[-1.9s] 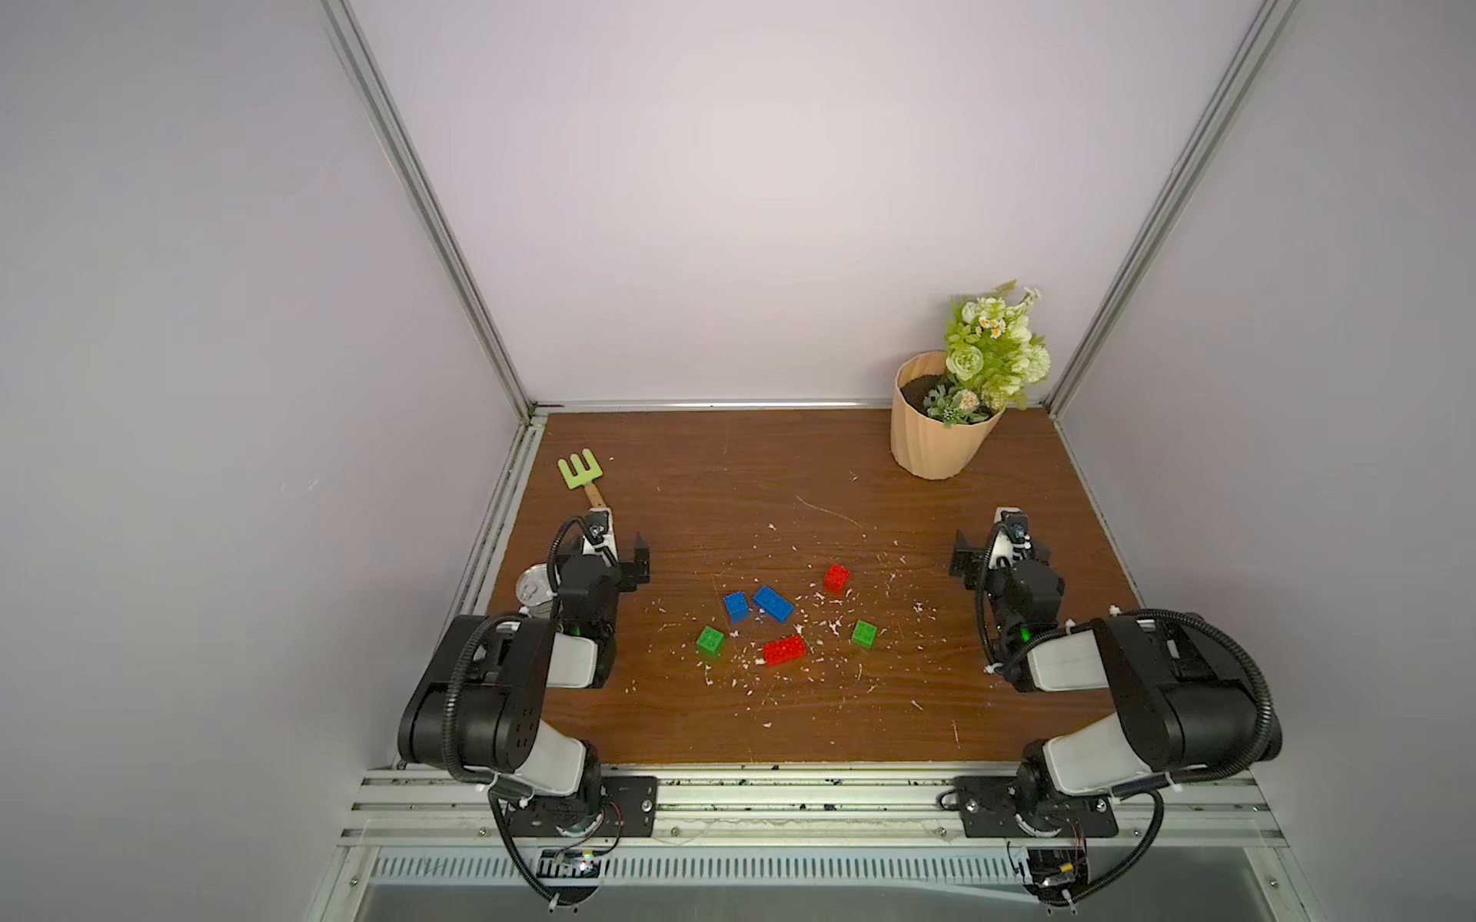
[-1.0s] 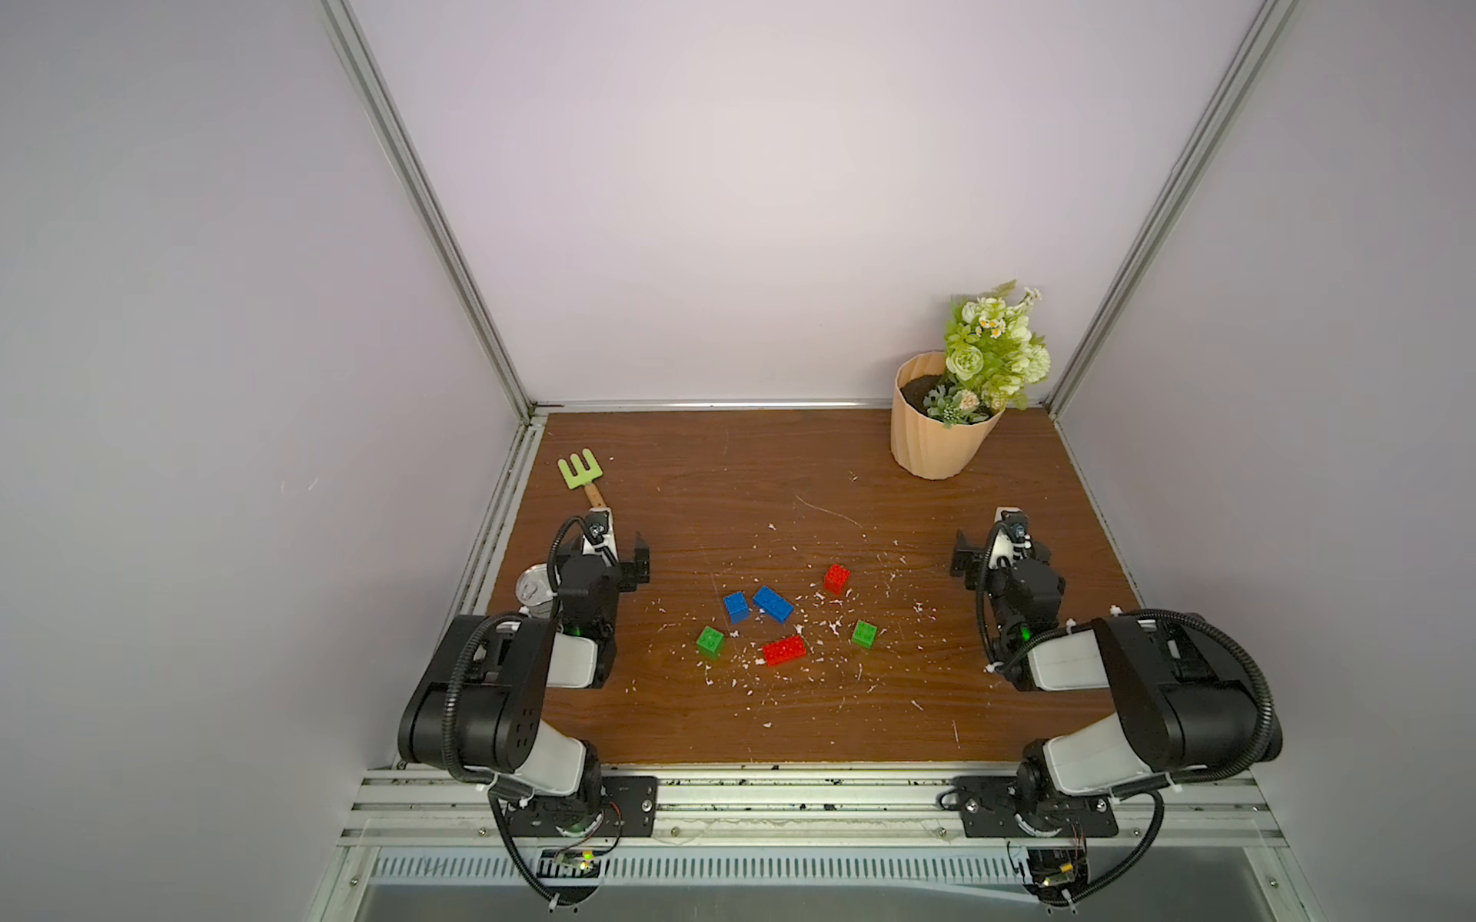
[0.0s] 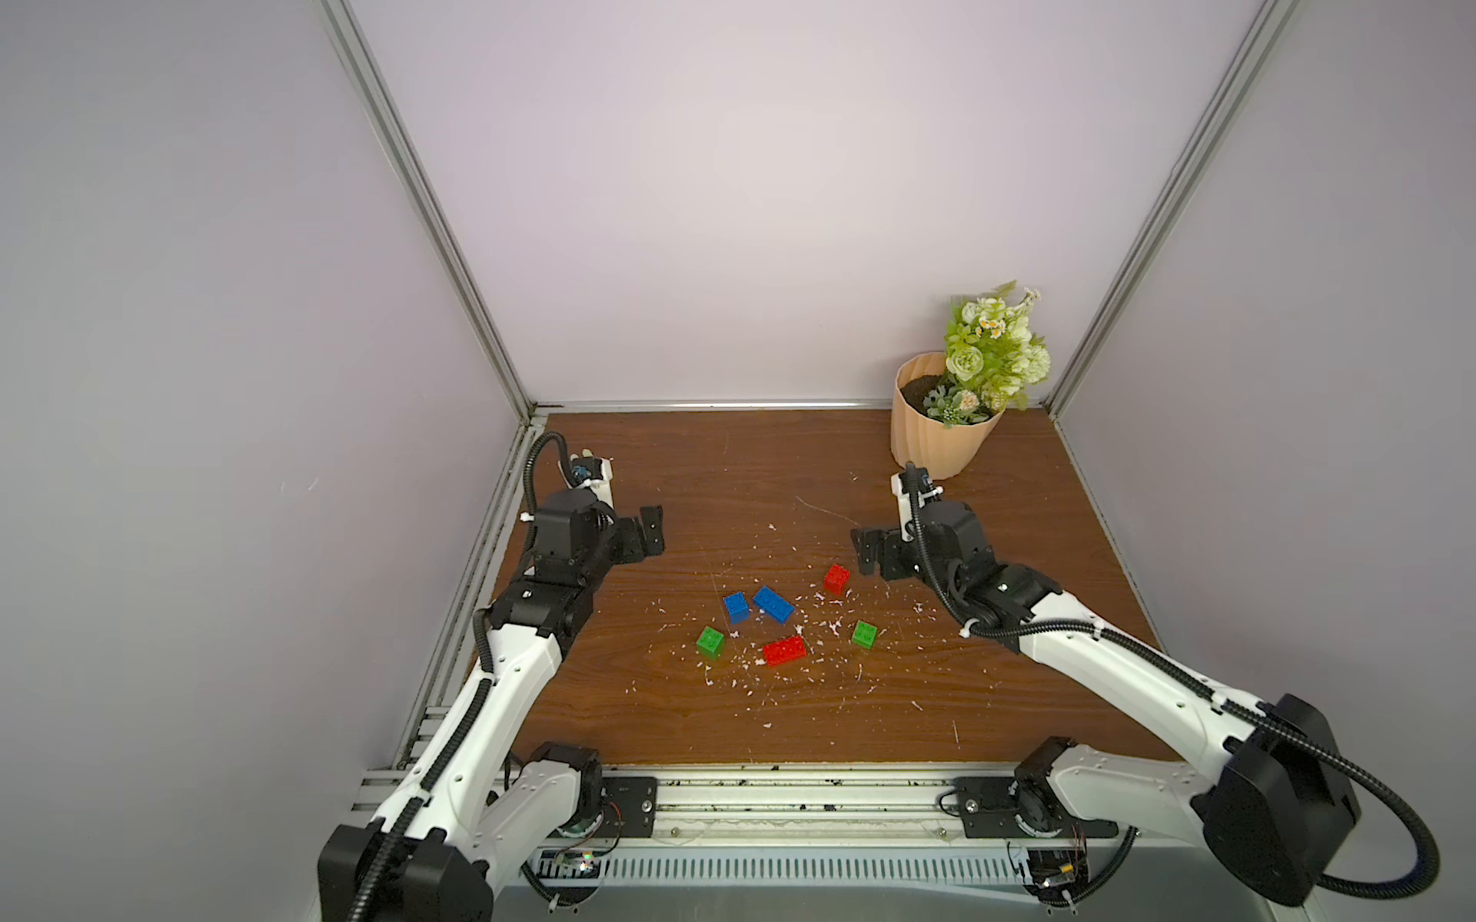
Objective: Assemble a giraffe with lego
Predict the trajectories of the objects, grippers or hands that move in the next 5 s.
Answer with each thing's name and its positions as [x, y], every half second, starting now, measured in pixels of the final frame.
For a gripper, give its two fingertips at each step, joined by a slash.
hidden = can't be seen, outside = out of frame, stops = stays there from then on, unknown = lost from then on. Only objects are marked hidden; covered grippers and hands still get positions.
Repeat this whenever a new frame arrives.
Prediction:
left gripper: [655, 507]/[604, 507] [694, 549]/[678, 569] [726, 583]/[715, 613] [724, 579]/[713, 611] [720, 576]/[708, 609] [718, 576]/[706, 609] [720, 576]/[708, 609] [720, 579]/[708, 609] [724, 583]/[713, 611] stops
right gripper: [853, 530]/[906, 526] [803, 618]/[839, 595] [763, 652]/[793, 629] [763, 657]/[789, 636] [766, 659]/[786, 638] [769, 660]/[784, 641] [773, 661]/[785, 640] [782, 645]/[794, 627] [817, 580]/[831, 565] [825, 577]/[839, 563] [830, 580]/[844, 566]

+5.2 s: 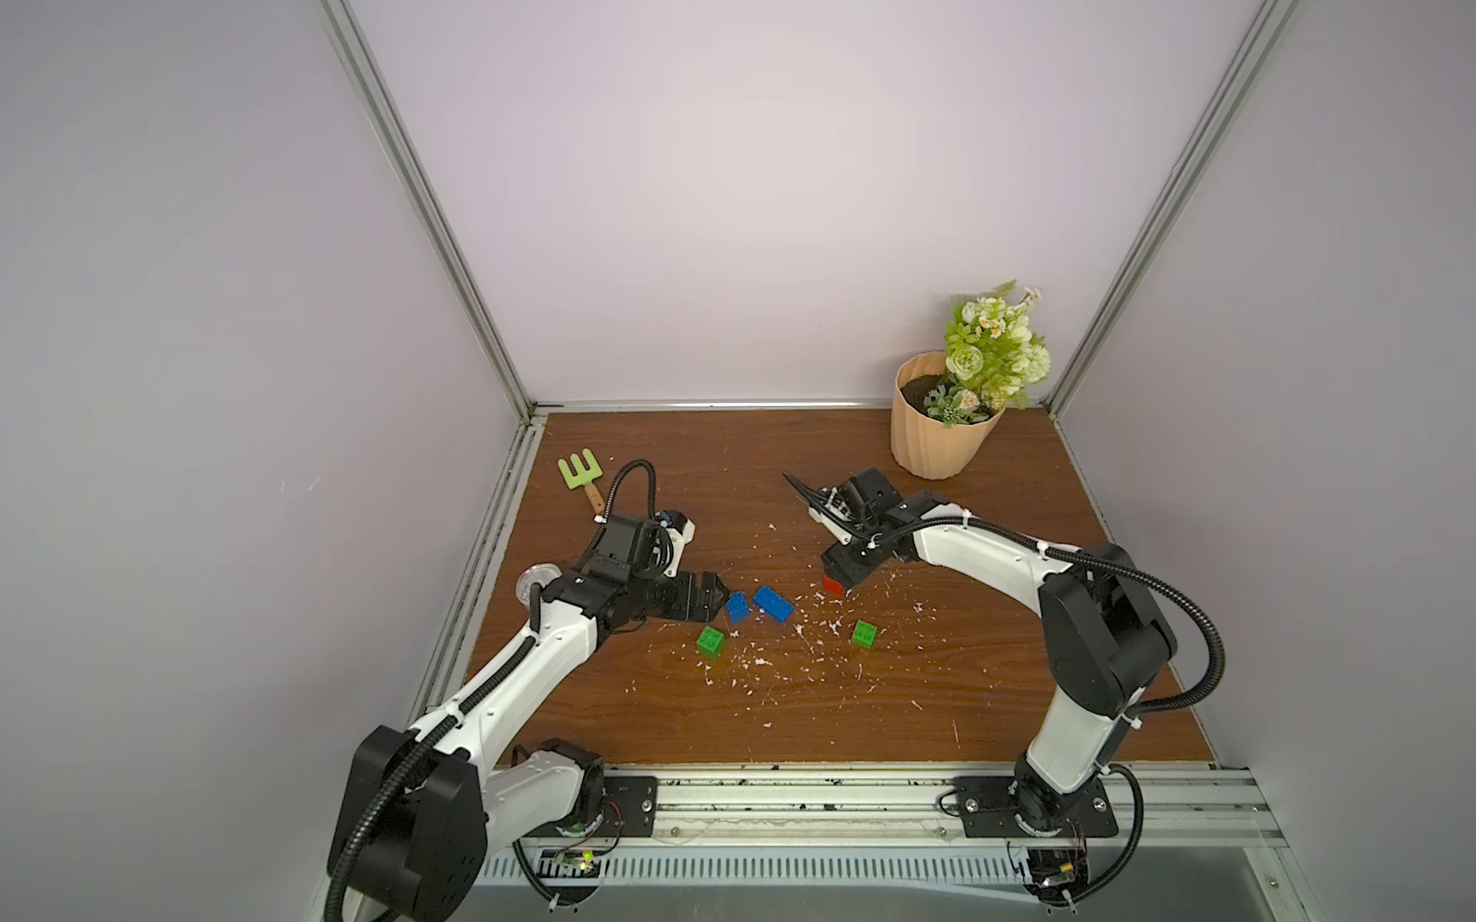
right gripper: [833, 581]/[846, 567] [833, 581]/[846, 567] [834, 579]/[848, 566] [847, 565]/[861, 551] [855, 582]/[869, 569] [845, 610]/[857, 593] [839, 604]/[851, 587] [832, 594]/[843, 578] [820, 589]/[835, 575] stops

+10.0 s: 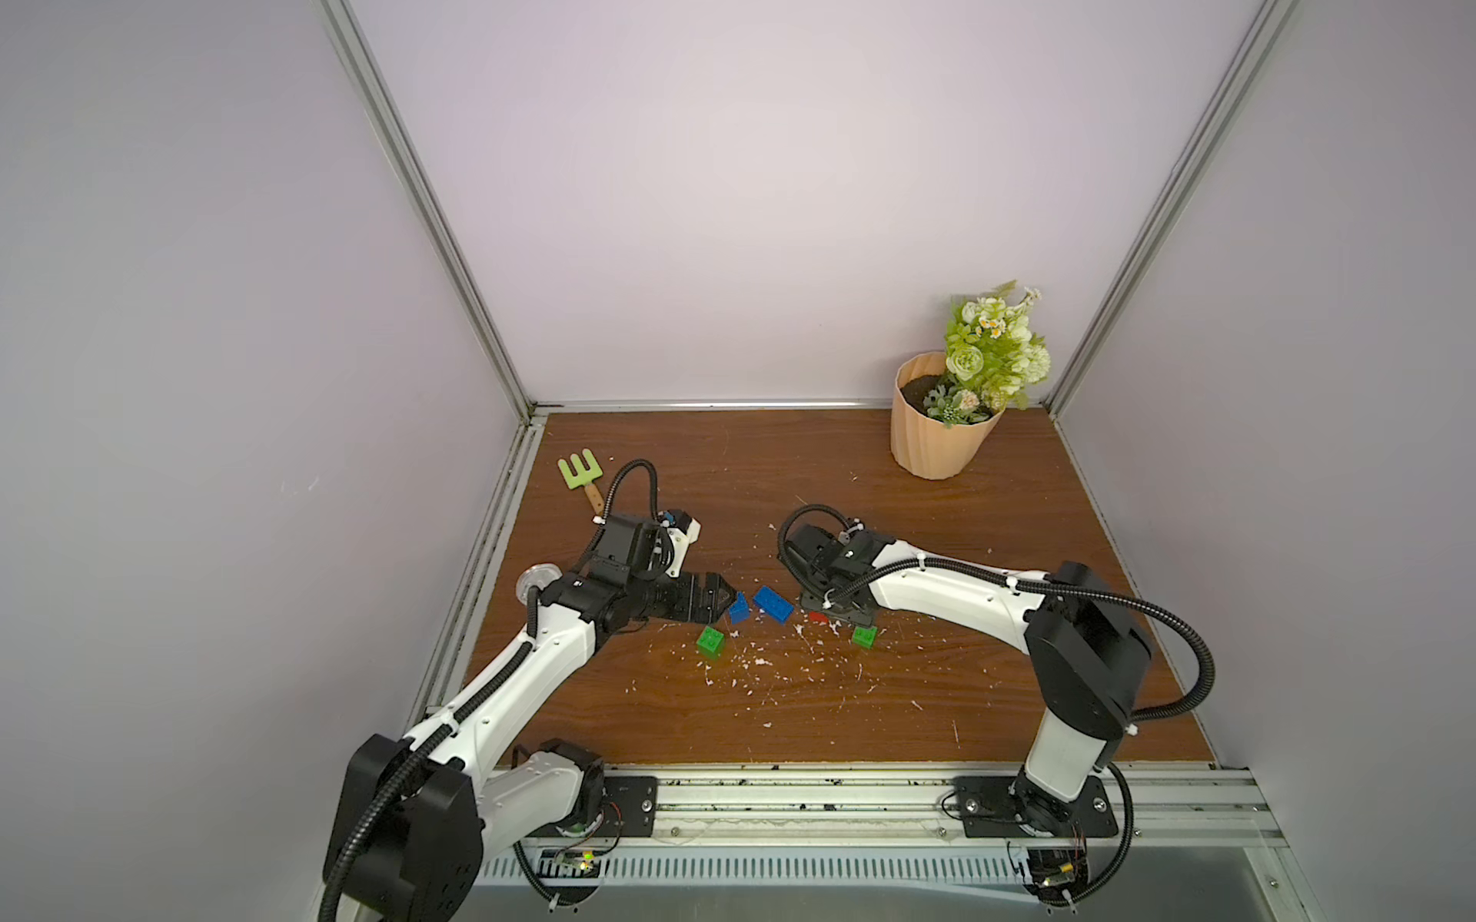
left gripper: [736, 592]/[720, 615] [736, 592]/[720, 615] [736, 592]/[720, 615] [736, 592]/[720, 615] [736, 592]/[720, 615] [736, 592]/[720, 615] [736, 592]/[720, 615] [728, 587]/[714, 612] [710, 579]/[699, 606] [690, 571]/[681, 600] [679, 566]/[673, 597]
right gripper: [807, 609]/[833, 606] [803, 606]/[828, 606] [807, 609]/[830, 604] [809, 613]/[830, 605] [811, 617]/[830, 606] [814, 625]/[832, 609] [812, 627]/[831, 609] [779, 636]/[799, 614] [746, 647]/[767, 624] [715, 657]/[738, 634] [704, 658]/[724, 638]

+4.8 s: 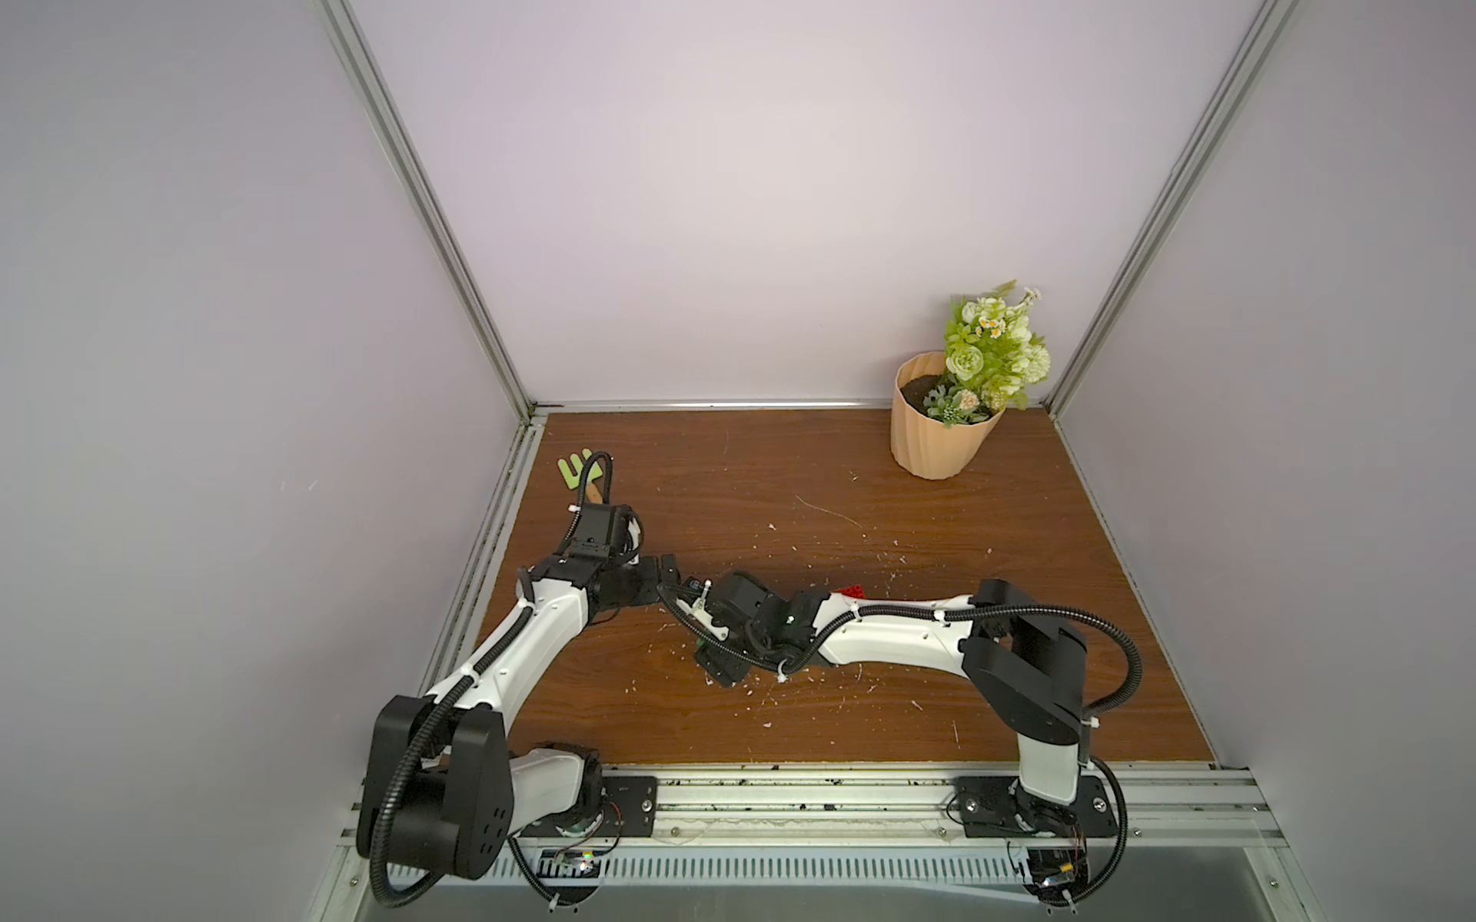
left gripper: [680, 567]/[673, 597] [678, 565]/[673, 597] [701, 569]/[695, 597] [730, 573]/[717, 601] [749, 583]/[733, 611] stops
right gripper: [701, 659]/[724, 638] [708, 657]/[724, 638] [741, 613]/[755, 594] [851, 587]/[866, 573] [887, 605]/[904, 590] [888, 615]/[905, 597] [882, 615]/[906, 595] [858, 615]/[882, 594] [829, 613]/[852, 593] [820, 615]/[843, 592] [819, 615]/[840, 592]

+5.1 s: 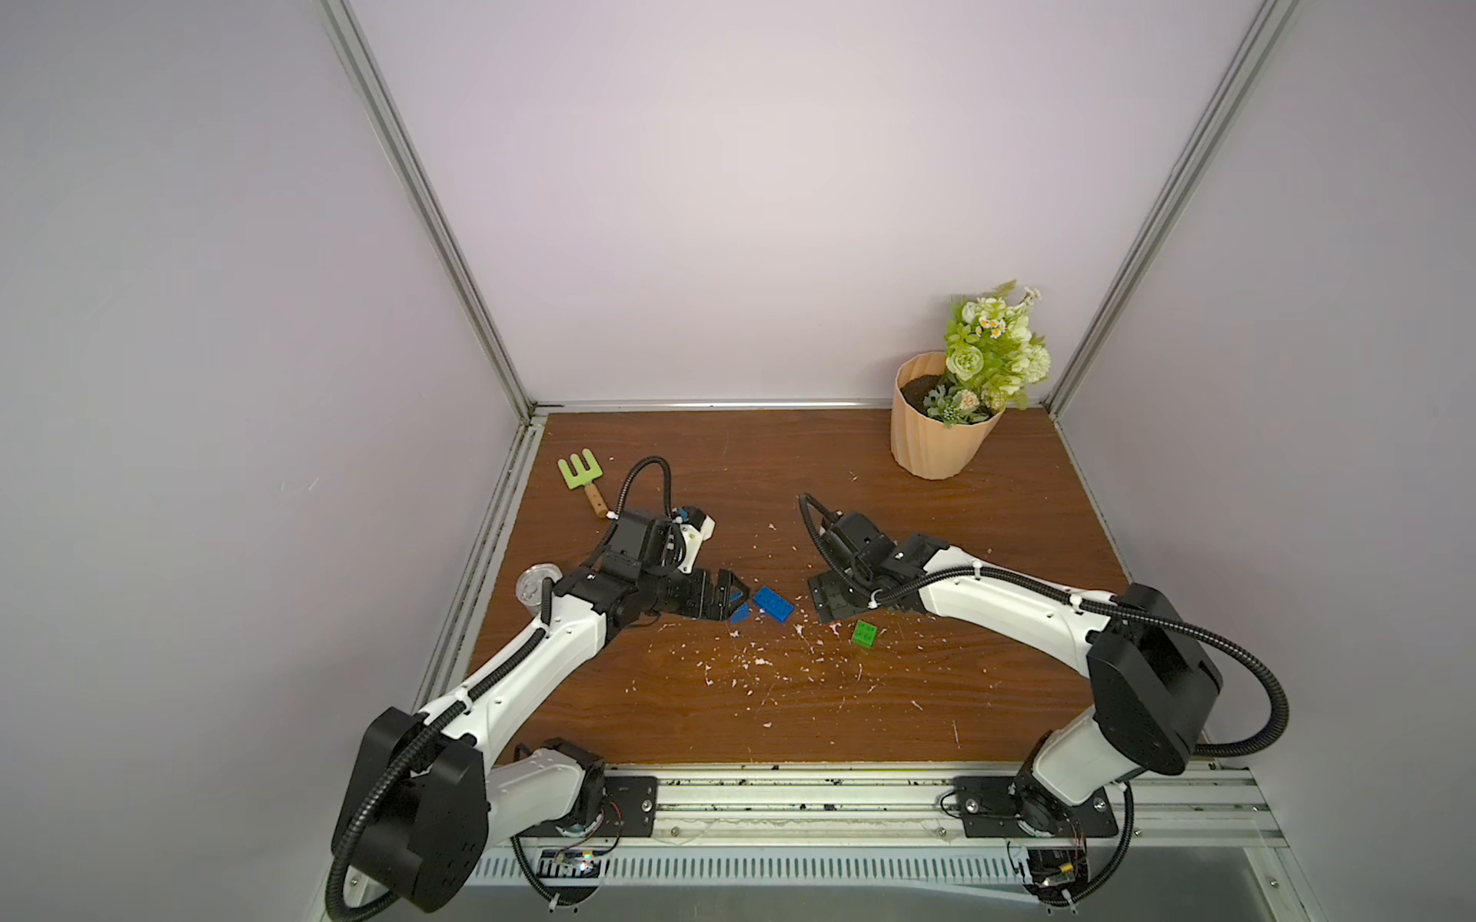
right gripper: [819, 615]/[839, 592] [819, 615]/[838, 594] [821, 615]/[837, 595] [830, 609]/[846, 590] [856, 597]/[872, 579] stops

